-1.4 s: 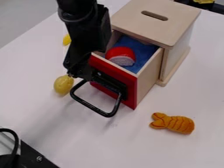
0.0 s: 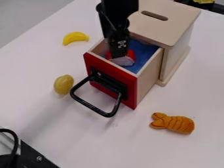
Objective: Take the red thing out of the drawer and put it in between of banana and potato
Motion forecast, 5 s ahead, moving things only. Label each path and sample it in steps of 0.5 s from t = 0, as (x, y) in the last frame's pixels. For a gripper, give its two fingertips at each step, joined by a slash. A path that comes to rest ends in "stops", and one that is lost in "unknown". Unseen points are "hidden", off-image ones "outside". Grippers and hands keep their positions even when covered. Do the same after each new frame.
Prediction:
red and white toy sushi: (120, 56) (120, 56) (120, 56) (121, 56) (121, 57) (120, 31) (102, 12) (65, 9) (58, 42) (59, 56) (59, 59)
black robot gripper: (119, 57)/(115, 44) (122, 60)/(117, 46) (125, 63)/(119, 49) (124, 65)/(119, 51) (120, 66)/(118, 54) (117, 42)/(114, 30) (98, 23)/(96, 11) (63, 20)/(61, 9) (55, 52)/(54, 41) (56, 66)/(54, 54) (56, 72)/(54, 56)

